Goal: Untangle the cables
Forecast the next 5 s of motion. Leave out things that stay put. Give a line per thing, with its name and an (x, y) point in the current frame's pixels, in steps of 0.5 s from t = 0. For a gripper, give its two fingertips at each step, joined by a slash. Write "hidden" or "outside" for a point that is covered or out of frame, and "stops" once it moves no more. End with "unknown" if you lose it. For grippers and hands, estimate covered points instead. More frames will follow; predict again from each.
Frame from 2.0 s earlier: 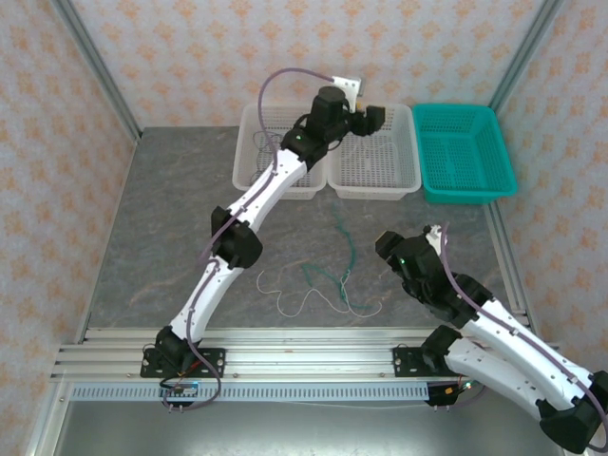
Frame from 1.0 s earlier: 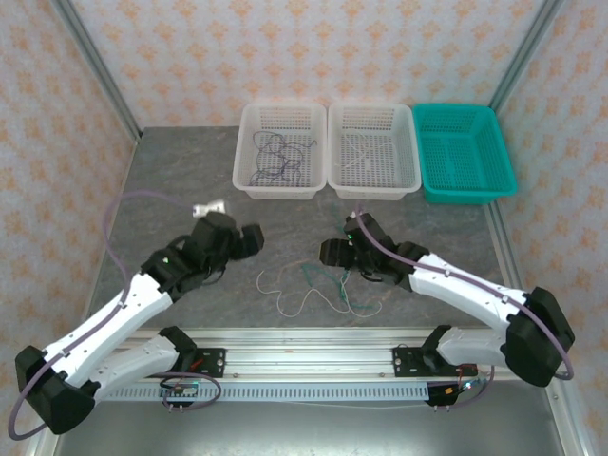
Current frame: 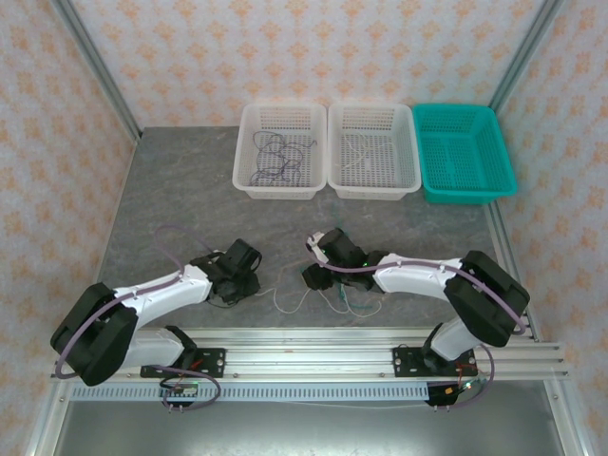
white cable: (320, 298) (313, 292) (304, 253) (280, 242) (280, 242) (266, 257) (272, 256) (277, 255) (279, 257) (291, 260) (317, 248)
green cable: (339, 270) (354, 272) (407, 257) (397, 236) (409, 240) (372, 257) (369, 257) (366, 257) (367, 259) (376, 253) (408, 243)
green cable: (342, 262) (360, 266) (415, 255) (411, 230) (425, 239) (385, 259) (382, 259) (380, 259) (380, 260) (390, 253) (422, 242)
robot's left gripper: (248, 290)/(253, 288) (236, 268)/(236, 268) (181, 254)/(181, 254) (148, 250)/(148, 250) (142, 255)/(143, 254) (174, 235)/(174, 235) (194, 228)/(215, 218) (246, 248)/(269, 247) (317, 239)/(339, 237) (336, 237)/(337, 237) (294, 207)/(294, 207)
robot's right gripper: (307, 275)/(316, 269) (334, 246)/(334, 246) (431, 223)/(431, 224) (477, 225)/(477, 225) (500, 237)/(500, 237) (438, 257)/(440, 265) (394, 220)/(412, 234) (376, 241)/(398, 254) (382, 256)/(393, 263) (390, 259)/(390, 259) (429, 250)/(429, 250)

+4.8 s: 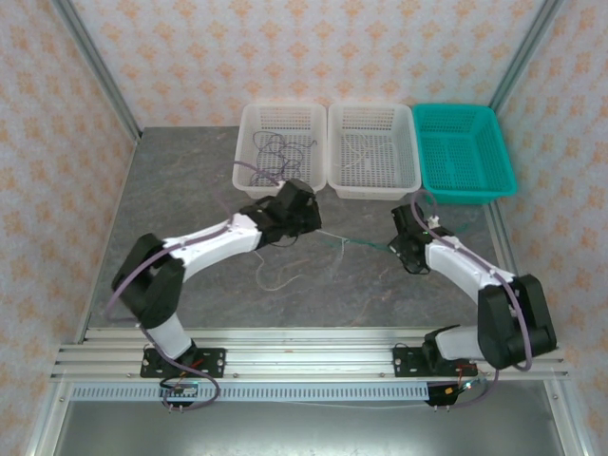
white cable: (306, 257) (333, 235) (296, 237) (208, 233) (161, 218) (206, 200) (262, 199) (258, 199) (287, 195) (342, 137) (358, 120)
green cable: (389, 242) (436, 244) (450, 246) (450, 251) (435, 254) (412, 253) stops
green cable: (404, 241) (450, 242) (465, 242) (465, 247) (450, 251) (426, 254) stops
robot's left gripper: (316, 218)/(316, 218) (248, 198)/(248, 198) (173, 195)/(174, 195) (142, 160)/(142, 160) (127, 143)/(127, 143) (174, 136)/(174, 136) (231, 131)/(231, 131) (227, 132)/(227, 131) (207, 187)/(210, 186) (208, 190)/(233, 181) (205, 204)/(236, 195)
robot's right gripper: (408, 252)/(408, 252) (456, 252)/(456, 252) (472, 248)/(472, 248) (454, 254)/(455, 254) (463, 251)/(464, 252) (403, 192)/(425, 210) (280, 209)/(299, 200) (249, 213)/(251, 211) (302, 161)/(303, 161) (372, 55)/(372, 55) (394, 29)/(395, 29)

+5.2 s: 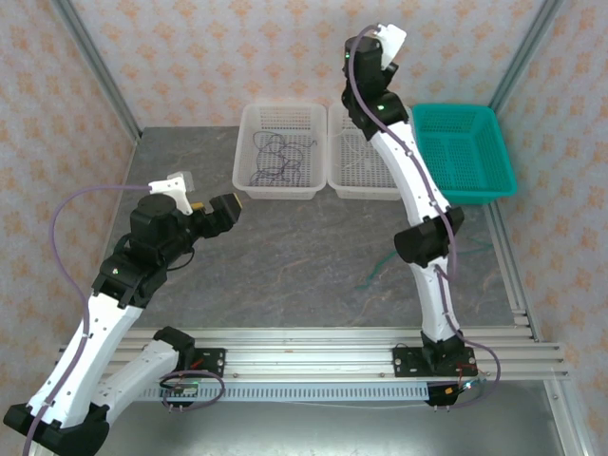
white cable: (353, 133) (359, 155) (358, 157) stops
green cable: (410, 253) (410, 253) (410, 253) (410, 253) (410, 253) (411, 253) (412, 255) (409, 259) (394, 263) (378, 265) (362, 259)
green cable: (425, 255) (425, 255) (425, 255) (425, 255) (425, 255) (425, 255) (427, 260) (427, 276) (410, 276) (392, 276) (369, 274)
robot's left gripper: (203, 205)/(234, 197) (200, 209)/(231, 203) (201, 214)/(232, 208) (225, 227)/(249, 223) (281, 257)/(305, 263) (356, 276)/(377, 287) (368, 284)/(368, 284) (358, 259)/(358, 259) (345, 259)/(346, 259) (315, 251)/(316, 251) (322, 225)/(323, 225)
robot's right gripper: (377, 50)/(377, 50) (376, 93)/(376, 93) (394, 120)/(399, 122) (362, 125)/(390, 137) (412, 193)/(441, 212) (435, 236)/(455, 263) (430, 233)/(449, 260) (391, 222)/(410, 244) (385, 232)/(406, 250) (353, 217)/(377, 223) (321, 220)/(333, 225)

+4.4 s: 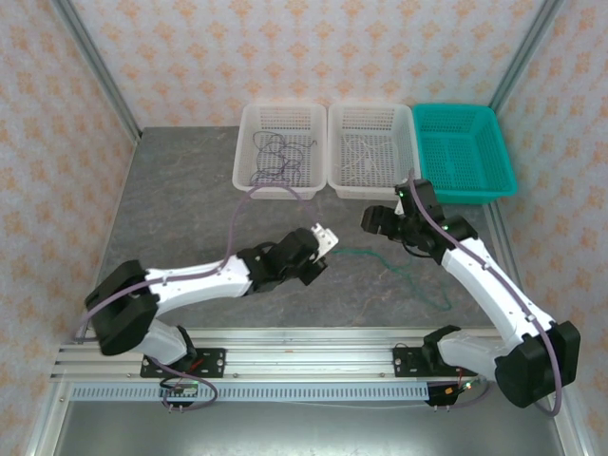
green cable: (382, 266) (365, 260) (348, 254) (331, 246) (316, 225) (316, 227) (309, 216) (300, 202) (292, 188) (224, 179) (266, 192)
green cable: (397, 276) (374, 275) (351, 273) (330, 266) (320, 236) (320, 236) (327, 222) (335, 204) (344, 185) (427, 235) (402, 218)
robot's left gripper: (321, 253)/(321, 253) (322, 228)/(322, 228) (317, 214)/(317, 214) (306, 201)/(306, 201) (273, 185)/(274, 185) (271, 189)/(271, 189) (273, 190)/(273, 191) (261, 190)/(261, 190) (229, 194)/(229, 194) (169, 203)/(169, 203) (212, 212)/(213, 212)
robot's right gripper: (368, 220)/(393, 227) (319, 222)/(337, 227) (330, 220)/(332, 221) (366, 203)/(366, 203) (424, 189)/(424, 189) (323, 178)/(338, 189) (308, 167)/(313, 170) (350, 171)/(351, 171) (418, 173)/(419, 173) (510, 211)/(510, 211) (484, 200)/(484, 200)

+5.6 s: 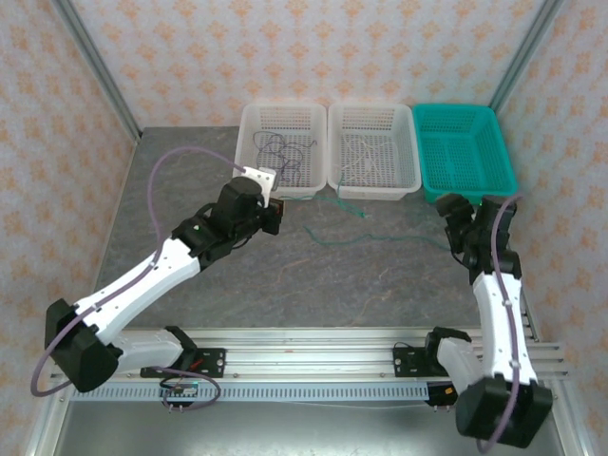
green cable: (330, 199) (350, 215) (373, 204) (424, 182) (443, 174) (451, 171) stops
green cable: (377, 239) (377, 239) (377, 239) (377, 239) (377, 239) (377, 239) (380, 241) (385, 244) (397, 235) (438, 181) (474, 136)
robot's left gripper: (280, 202)/(280, 202) (298, 205)/(298, 205) (287, 197)/(305, 207) (256, 199)/(289, 213) (253, 214)/(286, 227) (264, 217)/(297, 231) stops
robot's right gripper: (442, 203)/(451, 226) (340, 209)/(361, 216) (362, 205)/(363, 205) (439, 180)/(440, 181) (456, 149)/(467, 173) (424, 200)/(436, 221) (363, 222)/(383, 241) (364, 241)/(371, 247) (385, 229)/(385, 230) (387, 171)/(387, 171) (464, 147)/(465, 147)

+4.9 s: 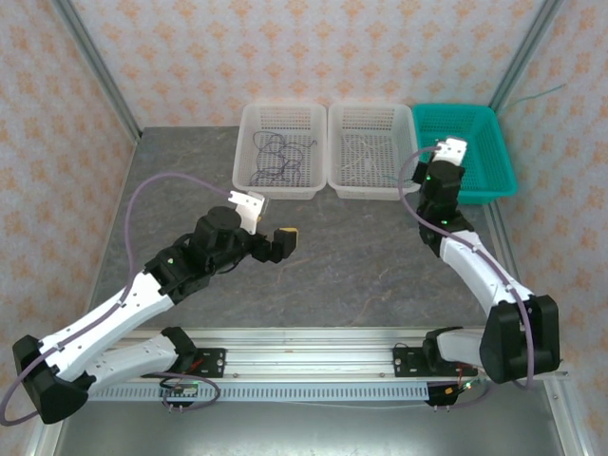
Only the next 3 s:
green cable: (470, 138) (488, 130) (480, 140) (451, 161) (447, 164) stops
robot's left gripper: (261, 216)/(294, 230) (265, 219)/(297, 231) (263, 218)/(296, 230) (258, 215)/(291, 227) (202, 214)/(243, 219) (157, 235)/(195, 228) (174, 219)/(208, 215)
robot's right gripper: (441, 153)/(442, 153) (489, 153)/(489, 153) (457, 155)/(457, 155) (429, 168)/(452, 167) (431, 200)/(458, 209) (419, 220)/(446, 228) (419, 210)/(450, 220)

